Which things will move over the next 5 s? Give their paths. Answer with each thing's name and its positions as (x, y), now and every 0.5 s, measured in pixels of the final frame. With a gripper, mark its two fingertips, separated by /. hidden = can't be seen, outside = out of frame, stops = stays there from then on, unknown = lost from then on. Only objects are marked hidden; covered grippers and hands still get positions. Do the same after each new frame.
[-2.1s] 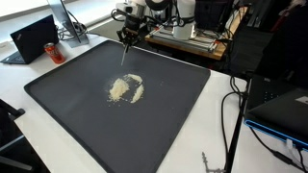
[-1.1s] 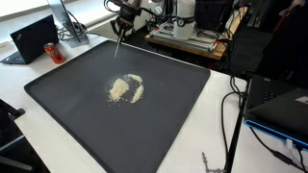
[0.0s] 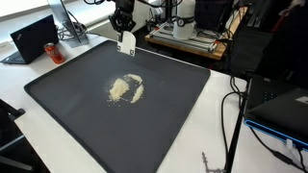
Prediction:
white plastic scraper: (126, 44) (124, 38) (125, 33) (122, 39) (120, 46) (129, 59) (136, 72) (135, 81) (134, 83) (124, 82) (119, 80)
gripper: (121, 42)/(121, 42) (117, 35)/(118, 35) (119, 29)/(120, 29) (118, 36)/(119, 36) (117, 40)/(118, 40) (124, 48)/(125, 48) (133, 64)/(134, 64) (132, 72)/(133, 72) (133, 71)/(133, 72) (127, 73)/(128, 73) (123, 70)/(123, 70)

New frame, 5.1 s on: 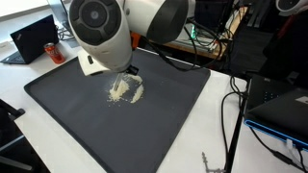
white plastic scraper: (118, 80) (114, 74) (110, 66) (113, 67) (113, 66) (113, 68) (112, 71) (95, 67) (77, 55) (80, 50) (96, 52)
gripper: (122, 69)/(123, 70) (114, 63)/(115, 63) (110, 55)/(111, 55) (113, 57)/(113, 57) (114, 58)/(114, 58) (115, 61)/(116, 61) (114, 63)/(114, 63) (98, 63)/(99, 62) (82, 45)/(83, 45) (77, 40)/(78, 40) (102, 44)/(103, 44)

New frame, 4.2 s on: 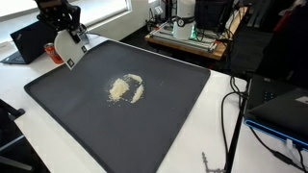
white plastic scraper: (70, 49) (87, 51) (103, 52) (116, 56) (114, 68) (115, 76) (114, 76) (112, 74) (109, 68) (106, 62) (113, 67)
gripper: (76, 42)/(77, 42) (85, 41)/(85, 41) (116, 47)/(117, 47) (120, 49)/(120, 49) (119, 63)/(120, 63) (121, 72)/(121, 72) (121, 72)/(121, 72) (117, 69)/(117, 70) (115, 66)/(115, 67) (112, 57)/(113, 57) (117, 61)/(118, 61)

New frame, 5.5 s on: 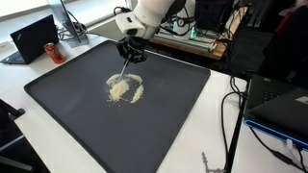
white plastic scraper: (123, 71) (132, 74) (138, 76) (125, 69) (113, 62) (104, 58) (98, 56) (98, 57) (104, 58) (108, 57) (113, 59)
gripper: (125, 65)/(126, 65) (135, 71)/(136, 72) (139, 73)/(140, 73) (136, 67)/(137, 67) (122, 55)/(123, 55) (108, 54)/(108, 54) (103, 53)/(104, 52) (108, 54)/(108, 54) (111, 57)/(111, 57) (117, 57)/(117, 57) (121, 60)/(121, 60)

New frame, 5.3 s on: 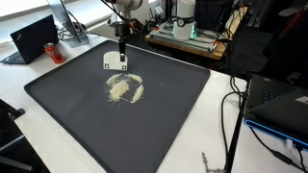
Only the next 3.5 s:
white plastic scraper: (115, 61) (115, 61) (111, 60) (104, 55) (104, 53) (109, 62) (110, 59) (108, 37)
gripper: (123, 61)/(123, 61) (123, 61)/(123, 61) (119, 60)/(119, 60) (109, 52)/(109, 52) (110, 46)/(111, 46) (114, 56)/(115, 56) (114, 54)/(115, 54) (110, 29)/(111, 29)

